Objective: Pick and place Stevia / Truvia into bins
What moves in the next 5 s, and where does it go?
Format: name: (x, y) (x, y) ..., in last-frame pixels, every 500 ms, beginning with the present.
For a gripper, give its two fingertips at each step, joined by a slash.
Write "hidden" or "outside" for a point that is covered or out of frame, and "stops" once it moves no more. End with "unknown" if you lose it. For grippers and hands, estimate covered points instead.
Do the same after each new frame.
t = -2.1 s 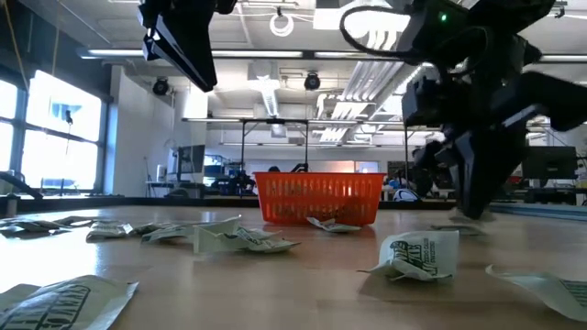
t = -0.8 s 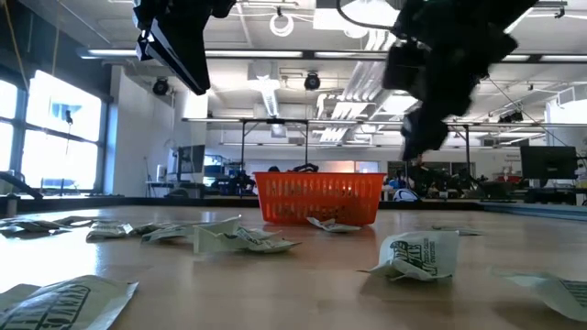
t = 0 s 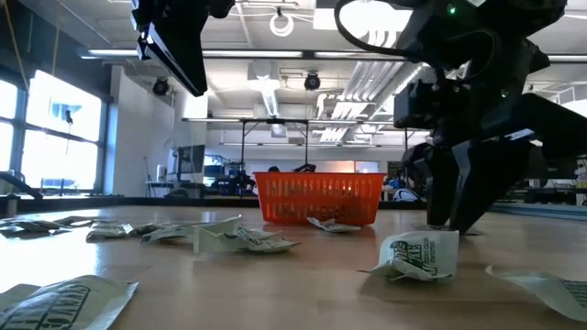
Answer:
white sweetener packet: (451, 230) (416, 183) (342, 135) (297, 154) hidden hidden hidden hidden hidden hidden hidden
white sweetener packet: (81, 221) (81, 221) (81, 221) (81, 221) (81, 221) (79, 220) (128, 208) (235, 151) hidden hidden hidden
robot's left gripper: (201, 95)/(206, 90) (199, 97)/(203, 92) (183, 96)/(187, 93) (161, 107)/(166, 104) (66, 182)/(79, 182) (66, 210)/(96, 213) (98, 226)/(107, 228) (264, 141)/(270, 139) (298, 167)/(308, 160) (251, 103)/(263, 91) (217, 95)/(228, 86)
robot's right gripper: (453, 236)/(433, 234) (433, 206)/(432, 207) (337, 140)/(339, 144) (336, 145)/(339, 149) (355, 138)/(361, 143) (364, 142)/(368, 145) (363, 115)/(366, 118) (418, 84)/(424, 85) (445, 105)/(449, 104) (528, 147)/(501, 158) outside

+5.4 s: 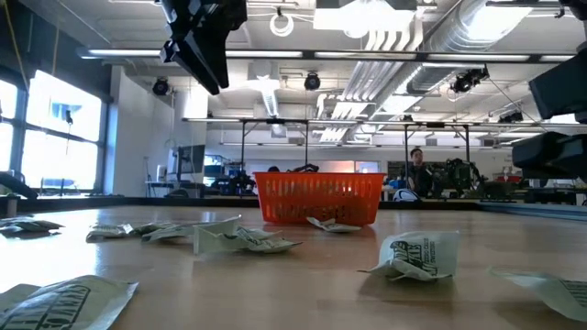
pale green stevia packet: (29, 225) (29, 225) (29, 225) (29, 225) (29, 225) (29, 223) (29, 222) (37, 189) (86, 177) (136, 204) (145, 211)
pale green stevia packet: (28, 228) (28, 228) (28, 228) (28, 228) (28, 228) (28, 227) (28, 226) (37, 196) (84, 186) (120, 210) (127, 216)
robot's left gripper: (217, 94)/(228, 87) (217, 94)/(228, 87) (198, 102)/(208, 97) (98, 149)/(102, 148) (93, 158)/(97, 156) (44, 179)/(24, 174) (43, 224)/(7, 230) (40, 201)/(34, 201) (85, 186)/(82, 184) (154, 182)/(161, 168) (125, 189)/(127, 178)
robot's right gripper: outside (557, 213)/(554, 213) (349, 138)/(350, 140) (343, 151)/(350, 160) (376, 153)/(374, 160) (381, 161)/(378, 166) (377, 166)/(375, 170) (376, 166)/(375, 170) (385, 171)/(383, 174) (390, 173)/(387, 175) (391, 173)/(388, 176)

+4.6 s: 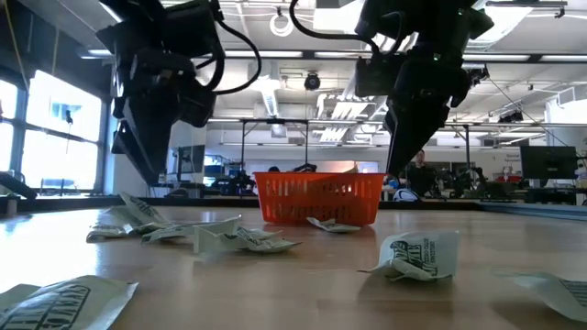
pale green stevia packet: (145, 211) (145, 211) (145, 211) (147, 212) (151, 212) (159, 212) (160, 210) (164, 207) (190, 191) (279, 142) hidden
pale green stevia packet: (127, 216) (127, 216) (127, 216) (127, 216) (133, 216) (142, 216) (147, 217) (154, 215) stops
robot's left gripper: (153, 184)/(161, 170) (114, 190)/(118, 181) (112, 185)/(128, 173) (94, 203)/(114, 194) (113, 206)/(136, 194) (127, 205)/(150, 193) (139, 206)/(162, 195) (155, 201)/(169, 193) (196, 169)/(198, 167) (275, 128)/(277, 126) (275, 159)/(286, 147)
robot's right gripper: (390, 173)/(388, 176) (391, 173)/(388, 176) (388, 173)/(386, 175) (387, 172)/(385, 175) (386, 173)/(385, 175) (386, 173)/(384, 174) (385, 173)/(384, 174) (384, 173)/(383, 174) (386, 173)/(386, 175) (417, 163)/(417, 162) (444, 163)/(443, 160)

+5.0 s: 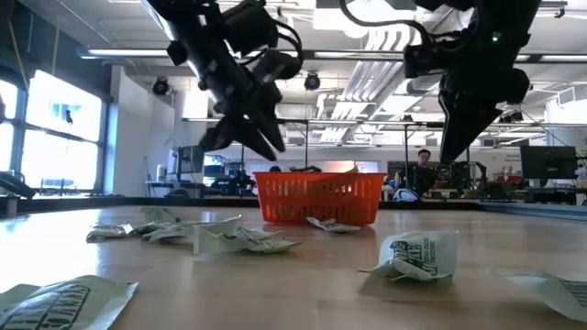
pale green stevia packet: (158, 215) (158, 215) (158, 215) (158, 215) (145, 217) (136, 218) (137, 219) (195, 189) (281, 166) hidden hidden
robot's left gripper: (275, 159)/(286, 147) (168, 144)/(170, 139) (159, 180)/(148, 179) (167, 198)/(156, 199) (166, 217)/(155, 211) (164, 205)/(149, 194) (145, 224)/(125, 220) (176, 209)/(175, 209) (306, 123)/(307, 122) (297, 158)/(310, 140) (205, 149)/(208, 143)
robot's right gripper: (444, 163)/(443, 160) (432, 190)/(430, 191) (422, 185)/(421, 189) (421, 186)/(419, 188) (426, 188)/(424, 190) (424, 188)/(423, 190) (421, 187)/(420, 189) (429, 190)/(428, 191) (476, 173)/(474, 172) (478, 176)/(476, 175) outside

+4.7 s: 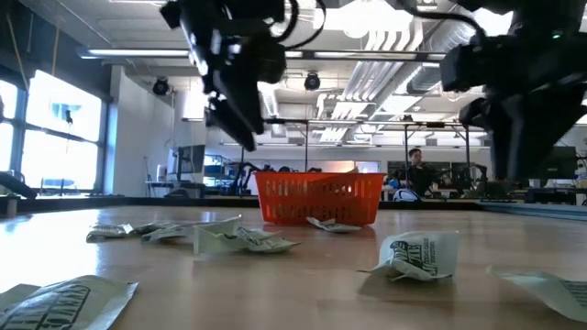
white sweetener packet: hidden hidden hidden hidden hidden (502, 228) (494, 227) (491, 226) (487, 223) (446, 222) (406, 222)
robot's left gripper: (253, 150)/(263, 131) (188, 161)/(187, 157) (127, 182)/(116, 183) (100, 173)/(96, 173) (101, 171)/(98, 171) (103, 171)/(100, 170) (112, 170)/(111, 168) (112, 170)/(112, 168) (120, 169)/(124, 165) (122, 169)/(126, 165) (108, 171)/(110, 166)
robot's right gripper: (517, 180)/(502, 181) outside outside/(584, 215) outside (566, 260)/(555, 258) (445, 175)/(440, 171) (531, 210)/(497, 192) (521, 240)/(481, 225) (519, 252)/(485, 244) (483, 231)/(482, 231) (355, 132)/(355, 132)

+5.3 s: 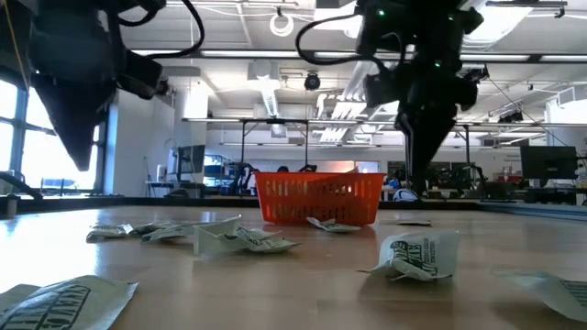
white sweetener packet: (406, 222) (406, 221) (395, 191) (382, 154) (334, 124) hidden hidden hidden hidden hidden hidden
white sweetener packet: hidden hidden hidden hidden hidden hidden hidden (18, 221) (119, 193) hidden hidden
red plastic basket: (319, 197) (319, 197) (309, 193) (296, 188) (288, 197) stops
robot's left gripper: (86, 171)/(85, 166) (80, 169)/(79, 164) (88, 168)/(88, 165) (27, 191)/(25, 189) (1, 192)/outside outside outside outside (216, 153)/(216, 154) (278, 171)/(285, 166) (189, 147)/(192, 134)
robot's right gripper: (413, 175)/(412, 176) (410, 220)/(403, 215) (413, 229)/(413, 229) (409, 178)/(409, 178) (320, 135)/(320, 136) (303, 130)/(312, 145) (322, 136)/(331, 151) (336, 115)/(344, 130) (428, 88)/(429, 91) (435, 93)/(435, 96) outside/(530, 171)

